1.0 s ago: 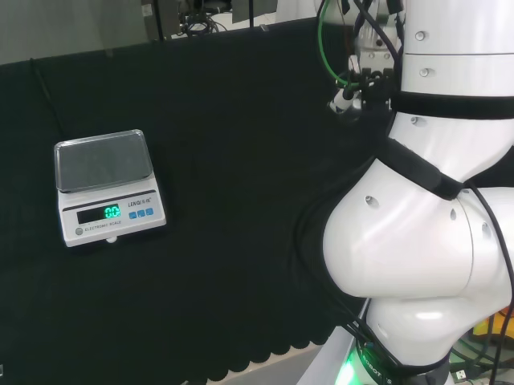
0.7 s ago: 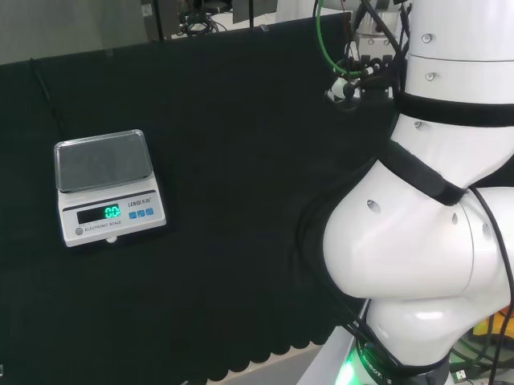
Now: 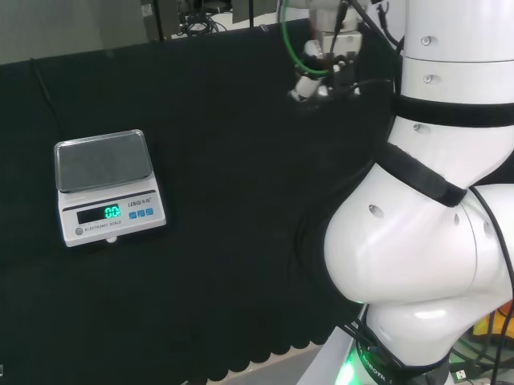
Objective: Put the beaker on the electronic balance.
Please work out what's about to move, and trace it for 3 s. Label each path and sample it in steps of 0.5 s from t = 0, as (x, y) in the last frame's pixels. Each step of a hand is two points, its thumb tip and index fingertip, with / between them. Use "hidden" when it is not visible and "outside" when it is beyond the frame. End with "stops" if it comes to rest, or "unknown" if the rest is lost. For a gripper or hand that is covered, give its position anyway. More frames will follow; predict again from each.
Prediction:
clear glass beaker: (307, 93) (232, 95) (166, 106) (117, 124) (110, 138) (107, 144) (106, 145)
five-fingered robot hand: (294, 97)/(305, 79) (220, 106)/(226, 83) (157, 119)/(158, 93) (114, 142)/(106, 111) (106, 155)/(96, 123) (105, 161)/(94, 128) (104, 162)/(94, 130)

